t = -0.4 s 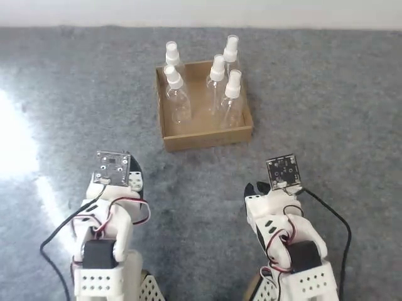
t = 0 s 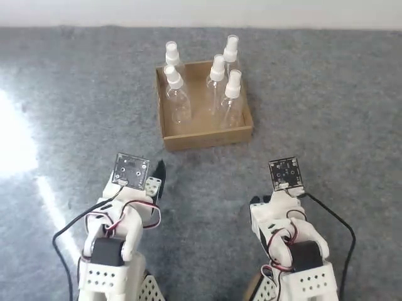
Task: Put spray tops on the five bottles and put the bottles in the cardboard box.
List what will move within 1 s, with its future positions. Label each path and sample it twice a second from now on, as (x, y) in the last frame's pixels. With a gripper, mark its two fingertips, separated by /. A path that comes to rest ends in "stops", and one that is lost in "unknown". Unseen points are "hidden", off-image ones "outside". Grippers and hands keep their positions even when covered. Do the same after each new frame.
left gripper: (143, 158)/(162, 159) (151, 191)/(160, 189) (131, 190)/(138, 189)
right gripper: (256, 196)/(264, 196) (258, 204)/(265, 203) (258, 206)/(266, 206)

